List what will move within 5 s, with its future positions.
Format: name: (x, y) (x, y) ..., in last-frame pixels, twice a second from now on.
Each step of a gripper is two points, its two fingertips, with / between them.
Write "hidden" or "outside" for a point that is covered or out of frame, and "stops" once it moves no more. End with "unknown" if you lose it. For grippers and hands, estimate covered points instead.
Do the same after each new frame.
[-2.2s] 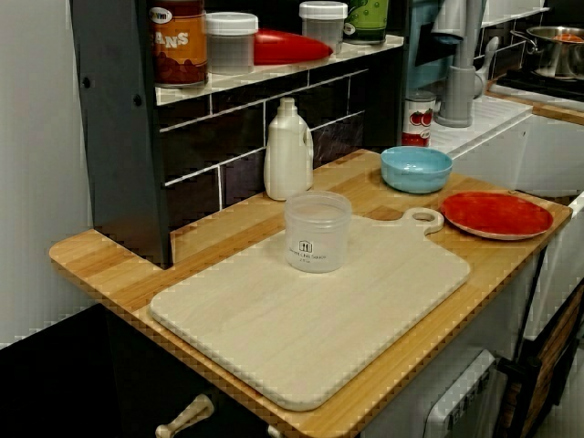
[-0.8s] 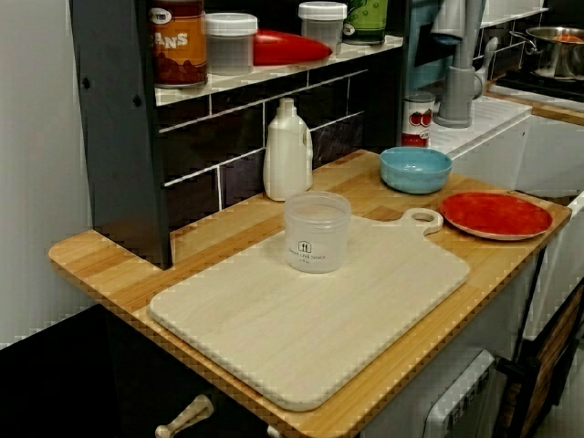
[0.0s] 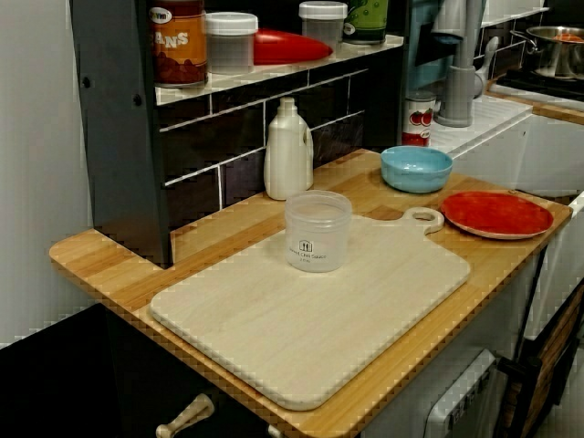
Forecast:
black robot gripper: outside outside outside outside outside outside (306, 32)/(281, 23) (327, 25)/(305, 16) (336, 20)/(315, 12) (326, 20)/(304, 11) (317, 19)/(294, 10)

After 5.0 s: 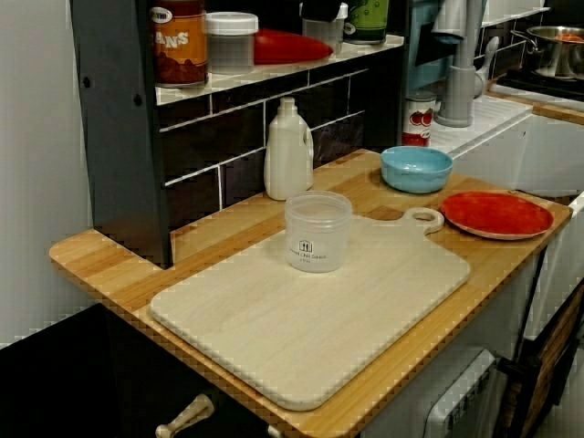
red chili pepper: (278, 47) (278, 47) (278, 47) (278, 47) (278, 47) (278, 47) (283, 47) (327, 35) (386, 19) (444, 23) (484, 44)
black robot gripper: (317, 19)/(294, 10) (304, 36)/(281, 24) (295, 47)/(272, 33) (295, 54)/(274, 39) (296, 61)/(278, 46) (297, 69)/(281, 53) (299, 72)/(287, 58) (343, 62)/(334, 50) (402, 47)/(397, 37) (456, 49)/(454, 40) (489, 68)/(490, 59)

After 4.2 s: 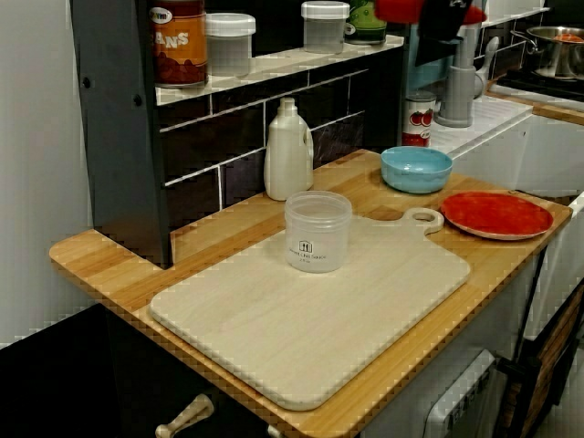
red chili pepper: (420, 10) (460, 32) (501, 53) (530, 75) (515, 96) (505, 116) (509, 133) (511, 141) (512, 142) (513, 143) (503, 162)
black robot gripper: (435, 38)/(433, 28) (469, 57)/(468, 48) (503, 75)/(504, 67) (527, 95)/(530, 86) (512, 117)/(515, 107) (501, 138)/(505, 127) (505, 155)/(509, 144) (507, 162)/(511, 151) (508, 164)/(512, 153) stops

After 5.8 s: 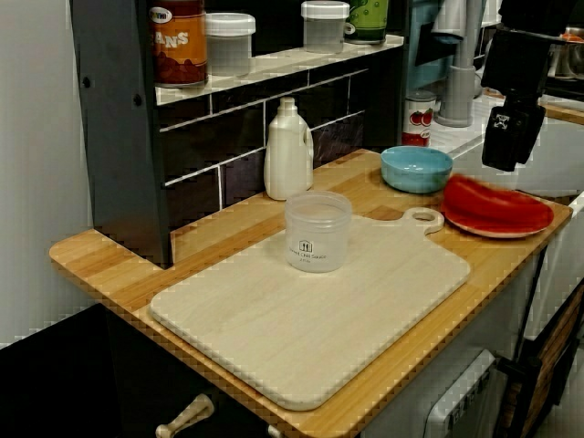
black robot gripper: (497, 169)/(513, 161) (513, 157)/(530, 148) (528, 145)/(547, 135) (543, 131)/(563, 120) (558, 104)/(576, 97) (542, 98)/(554, 91) (520, 92)/(528, 85) (498, 88)/(505, 81) (488, 93)/(495, 87) (477, 98)/(484, 92) outside

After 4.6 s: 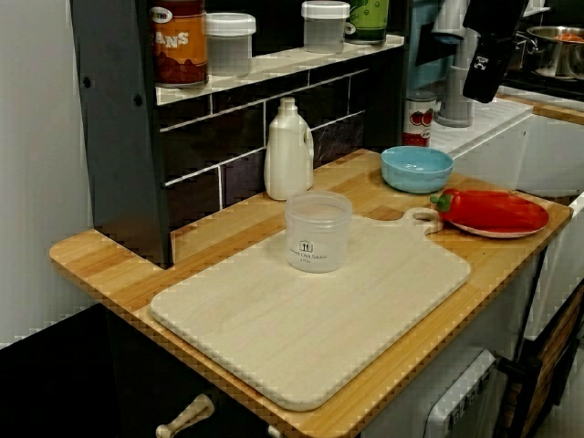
black robot gripper: (475, 99)/(482, 93) outside outside outside outside outside outside outside (553, 77)/(562, 72) (513, 75)/(522, 70) (498, 77)/(506, 72)

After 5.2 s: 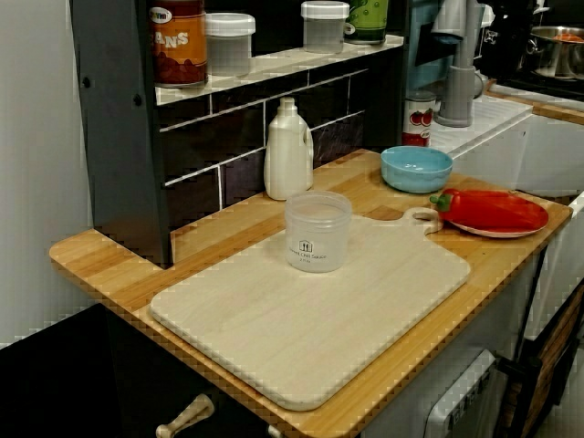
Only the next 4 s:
black robot gripper: (495, 78)/(502, 73) (484, 90)/(490, 83) (488, 90)/(496, 84) (492, 85)/(501, 80) (496, 77)/(505, 71) (499, 84)/(507, 78) (502, 91)/(509, 86) (494, 99)/(500, 94) (478, 108)/(485, 102)

